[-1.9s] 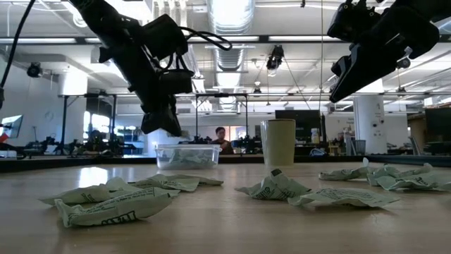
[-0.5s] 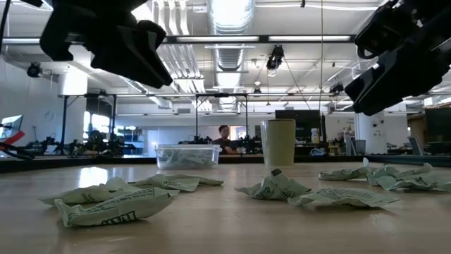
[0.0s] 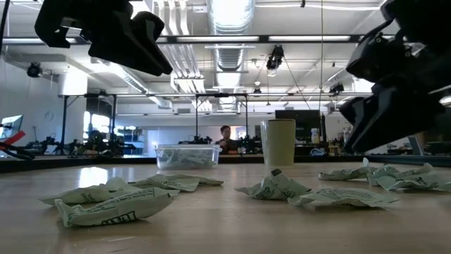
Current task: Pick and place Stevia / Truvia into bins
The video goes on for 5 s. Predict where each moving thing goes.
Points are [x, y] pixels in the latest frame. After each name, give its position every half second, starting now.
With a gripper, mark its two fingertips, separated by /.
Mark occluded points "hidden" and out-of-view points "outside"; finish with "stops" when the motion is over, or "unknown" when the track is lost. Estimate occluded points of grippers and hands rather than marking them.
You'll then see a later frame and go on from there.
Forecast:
green-printed sweetener packet: [345, 174] [342, 172] [340, 174] [330, 161] [272, 116] [235, 83] [209, 101] [203, 128] [201, 140] [198, 151] [198, 152]
crumpled sweetener packet: [387, 176] [386, 174] [376, 175] stops
robot's left gripper: [168, 71]/[161, 72] [167, 73]/[160, 74] [166, 76]/[158, 77] [166, 76]/[158, 77] [159, 74]/[153, 75] [131, 82]/[126, 82] [128, 82]/[123, 82] [127, 80]/[121, 80] [127, 80]/[121, 79] [132, 76]/[127, 75] [152, 87]/[146, 88]
robot's right gripper: [353, 153]/[346, 153] [352, 177]/[337, 175] [345, 178]/[336, 176] [334, 170]/[332, 170] [267, 117]/[266, 116] [228, 82]/[228, 83] [207, 104]/[208, 104] [200, 133]/[201, 133] [200, 134]/[201, 134] [199, 133]/[203, 133] [241, 101]/[240, 102]

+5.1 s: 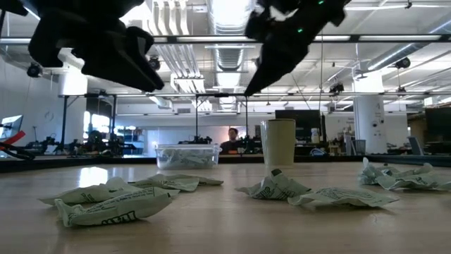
green-printed sweetener packet: [166, 183] [166, 183] [166, 183] [169, 182] [174, 179] [180, 176] [193, 167] [197, 135] [182, 111] [175, 127] [179, 136]
green-printed sweetener packet: [195, 181] [195, 181] [195, 181] [194, 180] [193, 180] [193, 179] [185, 180] stops
robot's left gripper: [160, 86]/[153, 88] [189, 107]/[182, 110] [196, 142]/[188, 146] [192, 165]/[184, 167] [192, 175]/[185, 178] [191, 176]/[188, 178] [196, 170]/[196, 171] [197, 135]/[197, 136] [180, 110]/[181, 110] [174, 125]/[174, 126] [184, 132]/[184, 133]
robot's right gripper: [250, 93]/[249, 95] [301, 97]/[297, 99] [302, 93]/[300, 94] [303, 94]/[300, 96] [303, 94]/[301, 96] [303, 94]/[300, 96] [303, 95]/[301, 97] [305, 98]/[302, 99] [301, 94]/[299, 96] stops

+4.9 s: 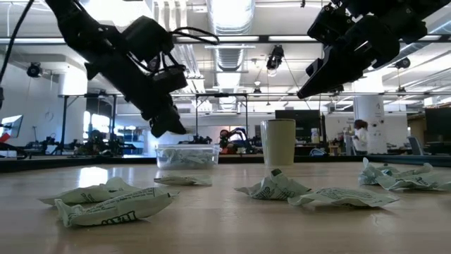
green-printed sweetener packet: [179, 132] [180, 152] stops
green-printed sweetener packet: [397, 171] [397, 171] [397, 171] [397, 171] [397, 171] [397, 171] [397, 171] [397, 171] [397, 171] [395, 171] [388, 171]
robot's left gripper: [182, 130]/[182, 131] [185, 125]/[187, 130] [179, 112]/[180, 115] [180, 103]/[181, 107] stops
robot's right gripper: [302, 95]/[300, 97] [303, 98]/[301, 99] [343, 113]/[339, 115] [369, 133]/[365, 134] [378, 154]/[371, 154] [380, 160]/[369, 160] [381, 163]/[369, 164] [378, 164]/[367, 165] [376, 163]/[366, 164] [372, 178]/[363, 176] [365, 176]/[359, 174]

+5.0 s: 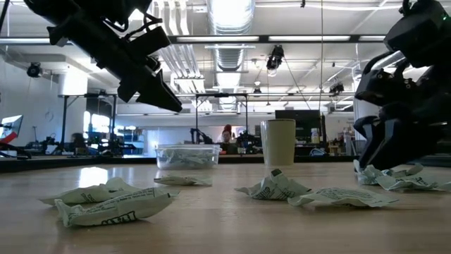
green-printed sweetener packet: [388, 171] [377, 169] [332, 126] [282, 108] [227, 108] [199, 127] [194, 146] [193, 150] stops
green-printed sweetener packet: [382, 174] [377, 174] [359, 174] [352, 174] stops
robot's left gripper: [178, 105]/[179, 108] [178, 105]/[179, 108] [178, 105]/[179, 108] [177, 103]/[178, 106] [147, 94]/[144, 96] [131, 78]/[126, 77] [130, 78]/[125, 78] [130, 78]/[125, 77] [145, 82]/[140, 83] [165, 95]/[156, 94] [182, 126]/[173, 128]
robot's right gripper: [365, 176]/[359, 174] [353, 166]/[353, 166] [321, 133]/[321, 133] [263, 80]/[263, 80] [214, 109]/[214, 109] [191, 132]/[191, 132] [195, 140]/[195, 140] [194, 132]/[198, 131] [234, 95]/[233, 96] [294, 95]/[291, 96] [321, 101]/[317, 102]

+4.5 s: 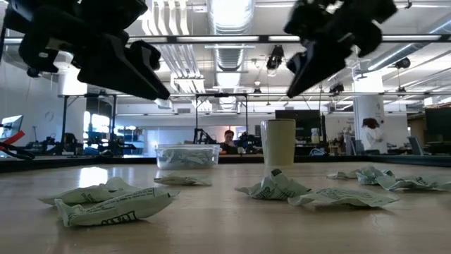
green-printed sweetener packet: [183, 180] [183, 180] [183, 180] [183, 180] [184, 180] [189, 174] [195, 160] [192, 115] [185, 117] [188, 121] [195, 125]
robot's left gripper: [165, 95]/[156, 94] [182, 126]/[173, 128] [190, 146]/[181, 149] [186, 156]/[177, 157] [184, 176]/[175, 179] [186, 179]/[179, 182] [187, 173]/[187, 173] [194, 115]/[194, 115] [188, 113]/[188, 114] [188, 123]/[189, 124] [194, 124]/[194, 124]
robot's right gripper: [294, 95]/[291, 96] [321, 101]/[317, 102] [317, 94]/[313, 96] stops

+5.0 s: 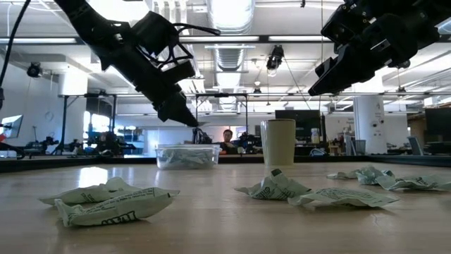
green-printed sweetener packet: [195, 125] [194, 135] [193, 145] [192, 149] stops
green-printed sweetener packet: [352, 174] [352, 174] [352, 174] [352, 174] [352, 174] [352, 175] [354, 175] [356, 175] [358, 174] [360, 173] [344, 160]
robot's left gripper: [194, 124]/[194, 124] [195, 124]/[195, 124] [195, 125]/[195, 125] [194, 125]/[195, 128] [193, 123]/[192, 123] [187, 106]/[182, 106] [183, 107]/[177, 108] [182, 110]/[176, 110] stops
robot's right gripper: [314, 92]/[311, 94] [313, 98]/[310, 100] [312, 103]/[309, 104] [313, 103]/[309, 104] [344, 133]/[338, 135] [353, 170]/[347, 171] [359, 172]/[353, 172] [358, 166]/[348, 168] [368, 170]/[353, 170] [365, 175]/[355, 173] [356, 172]/[356, 172]

